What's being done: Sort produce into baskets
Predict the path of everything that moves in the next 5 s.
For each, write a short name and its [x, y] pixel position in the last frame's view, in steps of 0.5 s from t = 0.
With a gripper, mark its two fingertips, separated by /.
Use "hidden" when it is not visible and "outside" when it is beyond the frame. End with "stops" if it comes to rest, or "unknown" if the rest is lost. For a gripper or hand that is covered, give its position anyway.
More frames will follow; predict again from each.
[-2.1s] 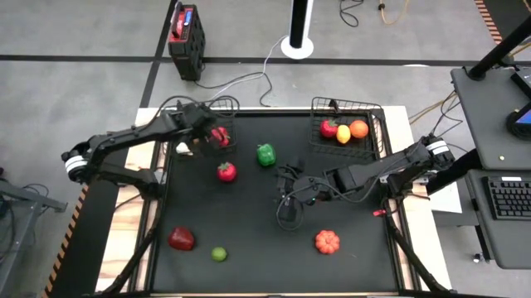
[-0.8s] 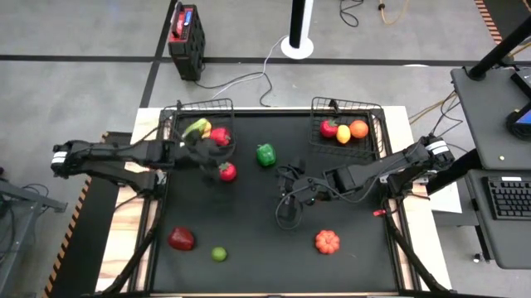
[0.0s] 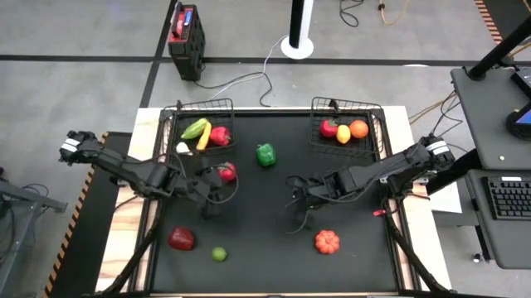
left gripper: [217, 204]/[227, 178] [222, 206]/[227, 180] [223, 208]/[225, 182] [223, 206]/[223, 181] [222, 204]/[222, 180] [222, 201]/[221, 178] [222, 200]/[221, 176] [223, 201]/[222, 177] [223, 203]/[222, 179] [222, 202]/[220, 177] [212, 196]/[211, 172]
right gripper: [304, 204]/[303, 178] [319, 223]/[309, 199] [319, 223]/[309, 199] [319, 223]/[309, 199] [318, 223]/[308, 199] [318, 223]/[308, 199] [318, 223]/[308, 199] [304, 217]/[298, 193] [282, 208]/[281, 182] [256, 196]/[259, 170] [236, 185]/[239, 160]

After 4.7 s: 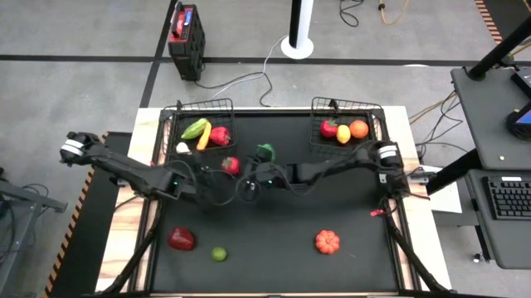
red strawberry: [231, 166] [230, 166] [231, 167] [231, 168] [231, 168] [240, 162] [276, 142] hidden hidden [329, 137] [330, 138]
left gripper: [220, 199]/[219, 175] [207, 194]/[205, 170] [207, 191]/[205, 168] [207, 191]/[205, 168] [207, 191]/[205, 168] [210, 191]/[209, 171] [217, 191]/[222, 182] [223, 206]/[229, 198] [221, 226]/[226, 211] [218, 245]/[224, 225] [217, 262]/[223, 238]
right gripper: [244, 189]/[247, 164] [231, 182]/[234, 157] [229, 180]/[233, 156] [229, 178]/[233, 158] [230, 177]/[233, 159] [238, 171]/[241, 154] [283, 146]/[288, 129] [322, 133]/[329, 118] [323, 138]/[331, 123] [324, 143]/[333, 128] [324, 146]/[337, 129]

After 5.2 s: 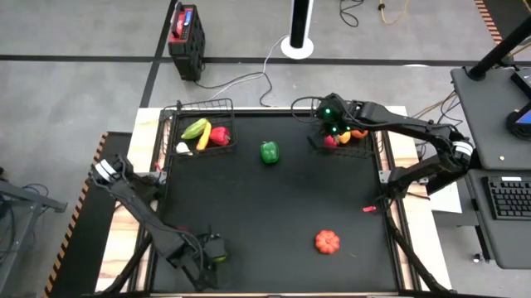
green lime: [219, 254] [219, 254] hidden hidden [231, 222] [231, 215] [234, 207] stops
left gripper: [217, 266]/[222, 242] [217, 263]/[222, 245] [217, 261]/[222, 247] [226, 242]/[227, 226] [231, 231]/[230, 214] [231, 223]/[231, 206] [234, 215]/[233, 199] stops
right gripper: [322, 147]/[339, 128] [322, 147]/[339, 128] [322, 147]/[339, 128] [306, 164]/[311, 140] [292, 190]/[287, 162] [267, 213]/[264, 188] [245, 219]/[246, 200] [241, 218]/[240, 202] [238, 217]/[236, 203] [236, 216]/[237, 202] [234, 214]/[237, 201]

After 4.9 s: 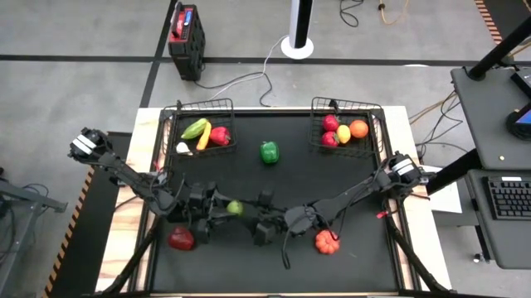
green lime: [235, 208] [235, 207] [256, 168] [278, 129] hidden hidden hidden hidden hidden hidden hidden
left gripper: [235, 216]/[234, 200] [236, 217]/[234, 199] [236, 217]/[234, 198] [236, 218]/[235, 198] [237, 218]/[236, 197] [238, 218]/[237, 197] [233, 221]/[233, 199] [219, 229]/[221, 205] [206, 237]/[209, 211] [194, 245]/[200, 217] [185, 252]/[193, 223]
right gripper: [235, 214]/[237, 201] [233, 214]/[237, 200] [254, 174]/[261, 162] [274, 135]/[284, 124] [312, 135]/[321, 122] [317, 136]/[325, 123] [314, 138]/[322, 124] [314, 144]/[322, 126] [315, 150]/[322, 129] stops

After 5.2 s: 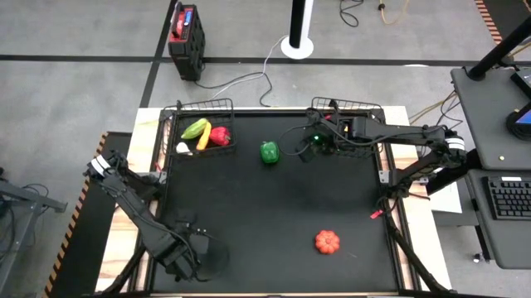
dark red apple: hidden hidden hidden hidden hidden [219, 217] [236, 219] [243, 208] [247, 208] stops
left gripper: [182, 255]/[190, 226] [179, 253]/[187, 227] [178, 251]/[186, 228] [178, 248]/[186, 226] [195, 241]/[197, 217] [222, 231]/[215, 203] [237, 233]/[241, 204] [244, 222]/[245, 194] [248, 222]/[249, 195] stops
right gripper: [315, 153]/[322, 130] [315, 154]/[321, 131] [314, 154]/[321, 131] [314, 155]/[321, 132] [307, 160]/[312, 135] [295, 168]/[296, 141] [285, 204]/[281, 175] [269, 218]/[267, 189] [251, 220]/[253, 194] [245, 218]/[247, 196] [245, 218]/[247, 197]

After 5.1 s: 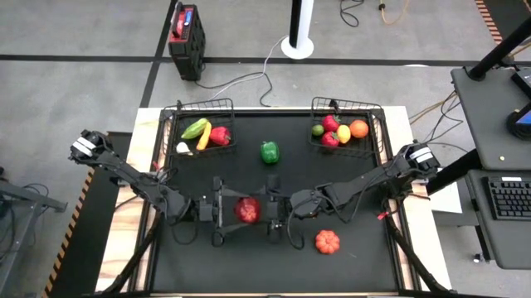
dark red apple: [247, 209] [251, 206] [250, 204] [250, 204] [250, 204] [267, 183] hidden hidden [353, 134] [357, 138] [358, 140]
left gripper: [249, 223]/[249, 196] [251, 221]/[251, 193] [251, 219]/[249, 190] [251, 219]/[249, 190] [251, 219]/[249, 190] [249, 212]/[245, 184] [249, 208]/[241, 180] [247, 206]/[240, 179] stops
right gripper: [245, 218]/[247, 197] [246, 214]/[250, 196] [248, 215]/[251, 194] [248, 215]/[251, 194] [248, 215]/[251, 194] [265, 194]/[268, 173] [307, 156]/[314, 136] [337, 140]/[347, 121] [348, 143]/[359, 125] [350, 146]/[363, 128] [348, 145]/[364, 126]

